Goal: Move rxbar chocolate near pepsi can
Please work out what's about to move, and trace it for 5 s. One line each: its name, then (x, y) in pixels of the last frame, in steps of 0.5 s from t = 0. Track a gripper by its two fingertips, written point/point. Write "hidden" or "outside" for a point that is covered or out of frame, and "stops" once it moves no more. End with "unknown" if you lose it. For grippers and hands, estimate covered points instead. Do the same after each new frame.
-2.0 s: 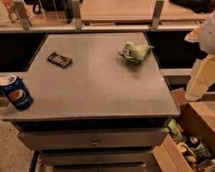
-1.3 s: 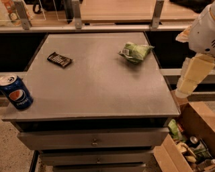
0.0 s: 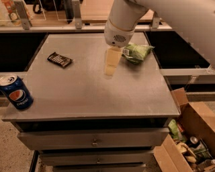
robot gripper: (107, 78)/(110, 34) (90, 75)/(92, 34) (74, 73)/(77, 33) (63, 71)/(66, 32) (61, 71)/(64, 33) (58, 72)/(61, 34) (57, 73)/(61, 36) (56, 74)/(62, 38) (57, 75)/(62, 39) (57, 75)/(62, 40) (57, 75)/(63, 42)

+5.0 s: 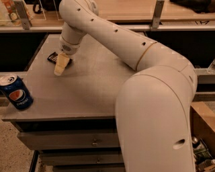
black rxbar chocolate bar: (60, 60) (58, 61) (55, 61) (55, 60) (56, 60) (57, 61) (58, 62) (59, 67) (55, 73) (50, 78) (44, 83)
robot gripper: (57, 75)/(63, 42) (57, 72)/(62, 47) (59, 68)/(61, 54) (62, 63)/(61, 58) (62, 62)/(61, 58) (64, 61)/(63, 58) (66, 60)/(64, 57) (66, 63)/(64, 60) (63, 70)/(61, 67) (58, 77)/(56, 73) (52, 83)/(51, 79)

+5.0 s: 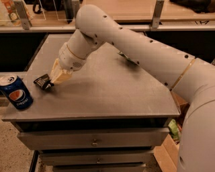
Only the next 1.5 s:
black rxbar chocolate bar: (44, 83) (42, 84) (42, 85) (42, 87)
robot gripper: (52, 83)/(51, 79) (51, 84)/(49, 80) (55, 89)/(48, 71) (59, 93)/(48, 61)

